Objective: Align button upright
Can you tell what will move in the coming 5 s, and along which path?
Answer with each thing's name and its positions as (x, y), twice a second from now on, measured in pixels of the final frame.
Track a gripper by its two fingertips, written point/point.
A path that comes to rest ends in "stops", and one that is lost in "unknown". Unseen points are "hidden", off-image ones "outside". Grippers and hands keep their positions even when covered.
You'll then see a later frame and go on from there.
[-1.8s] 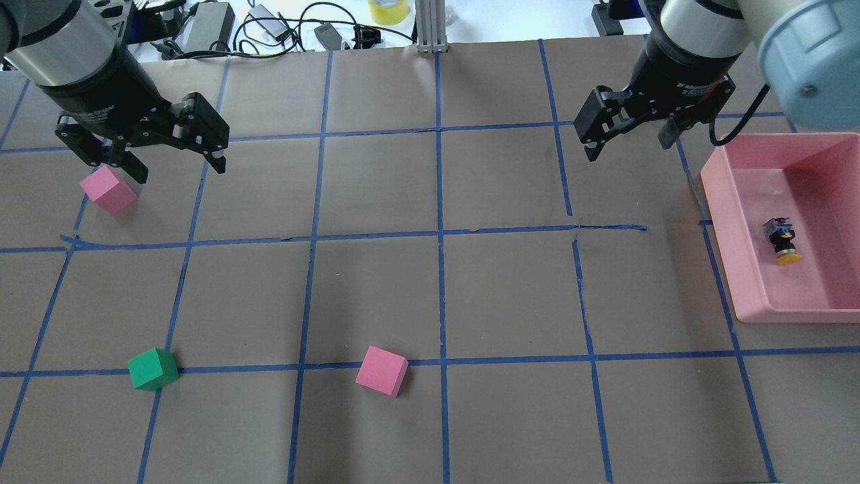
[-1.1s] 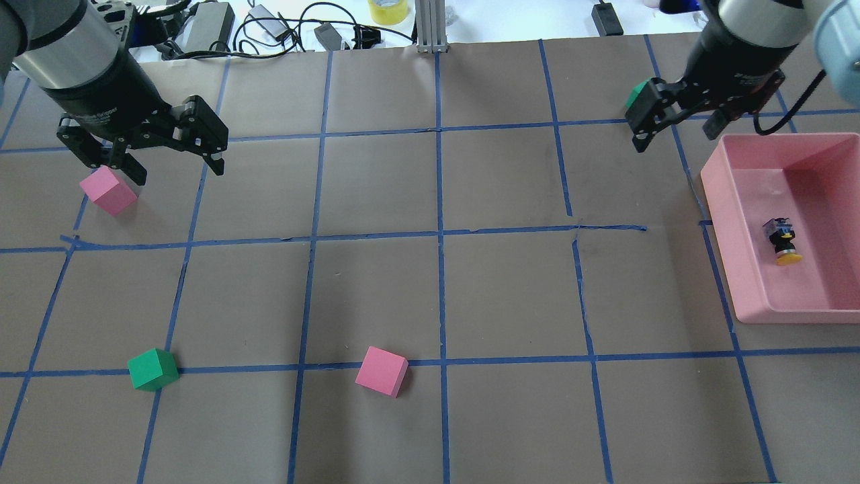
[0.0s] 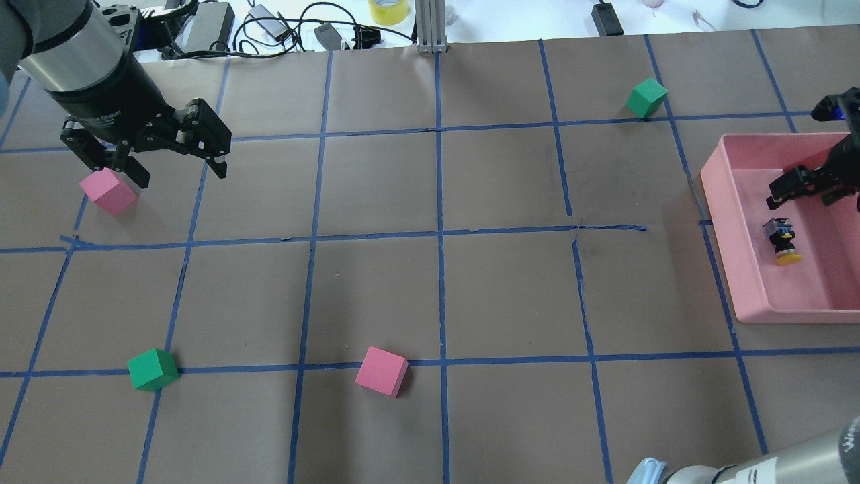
yellow-capped push button: (783, 241) (783, 241) (783, 241) (783, 241) (783, 241) (783, 241) (783, 241) (794, 226) (809, 173) (665, 156) (532, 157)
robot's left gripper: (150, 182)/(222, 173) (152, 186)/(223, 177) (153, 188)/(224, 179) (154, 200)/(226, 192) (154, 204)/(225, 195) stops
robot's right gripper: (774, 202)/(826, 199) (761, 215)/(809, 213) (755, 218)/(801, 217) (752, 219)/(799, 218) (752, 226)/(799, 227) (754, 235)/(801, 236) (760, 242)/(796, 242) (777, 233)/(794, 233) (789, 175)/(809, 172) (672, 135)/(692, 133) (512, 157)/(531, 157)

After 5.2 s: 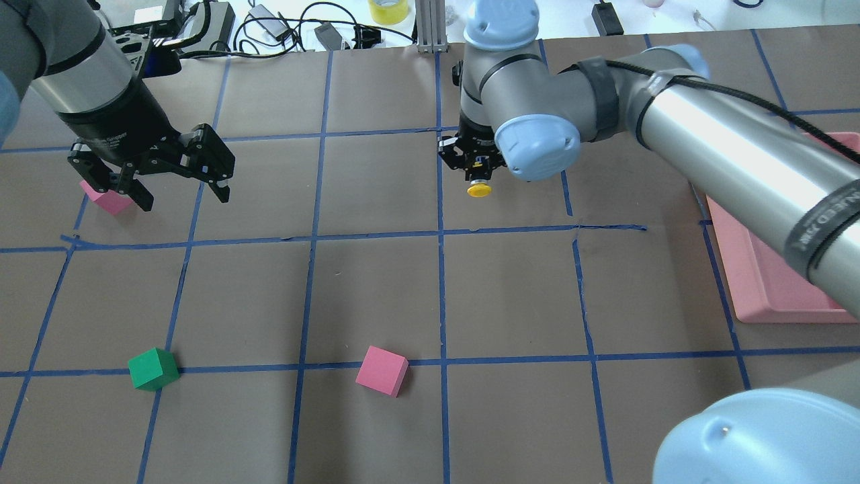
yellow-capped push button: (477, 175) (438, 202) (433, 214) (431, 224) stops
robot's left gripper: (154, 205)/(224, 197) (158, 185)/(227, 179) (167, 182)/(234, 178) (182, 184)/(247, 179) (211, 189)/(274, 183) (206, 185)/(271, 181) (211, 189)/(278, 189) (247, 226)/(316, 226) (300, 274)/(363, 276) (340, 287)/(398, 292) (365, 290)/(419, 295)
robot's right gripper: (469, 175)/(487, 175) (431, 202)/(447, 201) (423, 215)/(439, 213) (424, 223)/(440, 221) (420, 228)/(446, 225) (421, 210)/(468, 201) (515, 171)/(569, 159) (578, 157)/(639, 141) (585, 149)/(650, 134) (582, 144)/(648, 133) (583, 142)/(651, 137)

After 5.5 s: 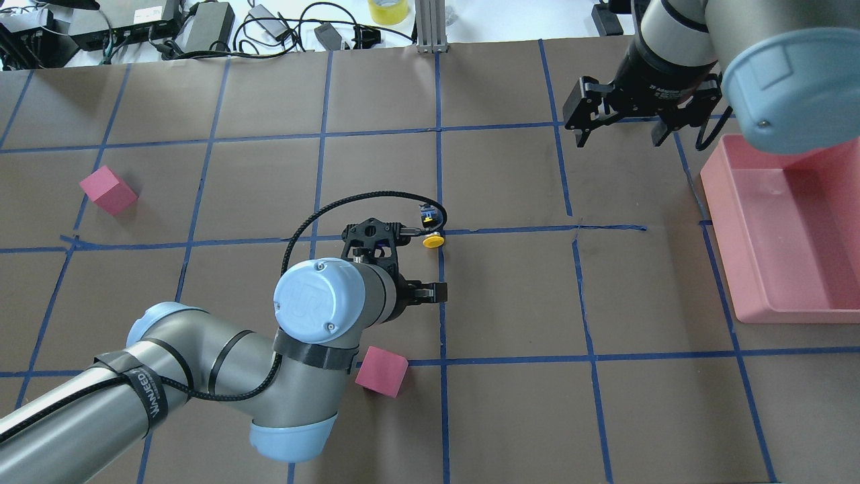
yellow-capped push button: (431, 225) hidden hidden hidden hidden hidden hidden hidden hidden hidden (391, 242)
robot's left gripper: (379, 292)/(432, 291) (390, 279)/(439, 272) (399, 271)/(447, 265) (410, 255)/(455, 250) (416, 242)/(459, 237) (416, 245)/(459, 241) (417, 243)/(454, 240) (413, 239)/(448, 238) (425, 235)/(442, 235) (421, 237)/(438, 237) (403, 239)/(421, 239)

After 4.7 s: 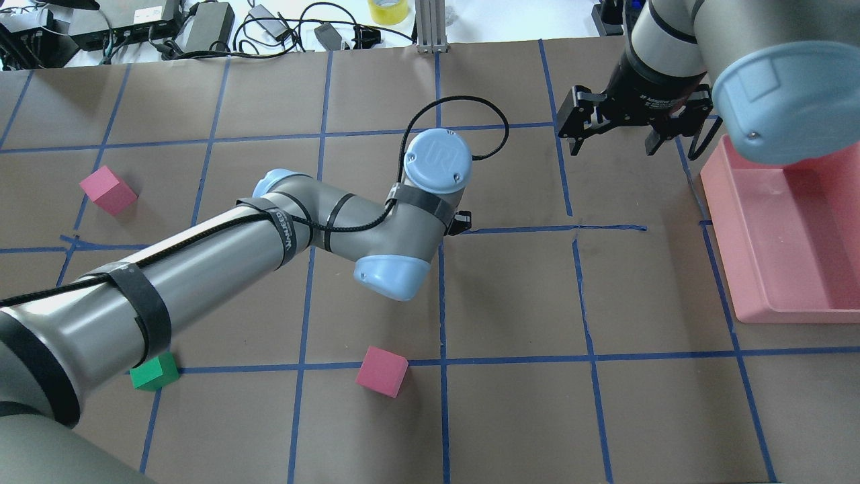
yellow-capped push button: hidden (391, 242) (364, 249) (347, 260) (345, 269) (343, 277) (360, 271) (378, 266) (387, 276) stops
robot's left gripper: (417, 234)/(434, 235) (388, 248)/(406, 247) (351, 260)/(372, 260) (337, 268)/(359, 269) (334, 282)/(354, 285) (331, 281)/(349, 286) (337, 259)/(353, 265) (366, 268)/(380, 276) (374, 277)/(388, 287) stops

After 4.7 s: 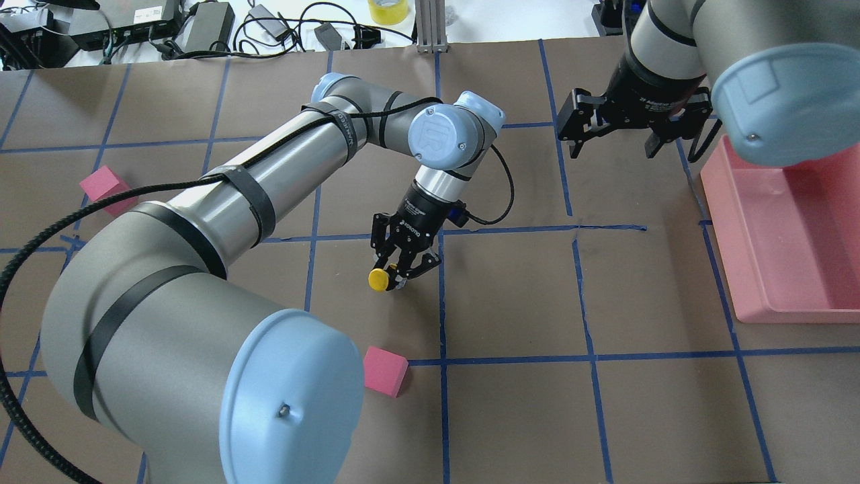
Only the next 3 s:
robot's left gripper: (372, 277)/(384, 288) (374, 277)/(386, 288) (377, 261)/(404, 284) (366, 249)/(405, 279) (328, 212)/(381, 230) (263, 143)/(325, 144) (201, 95)/(268, 92)

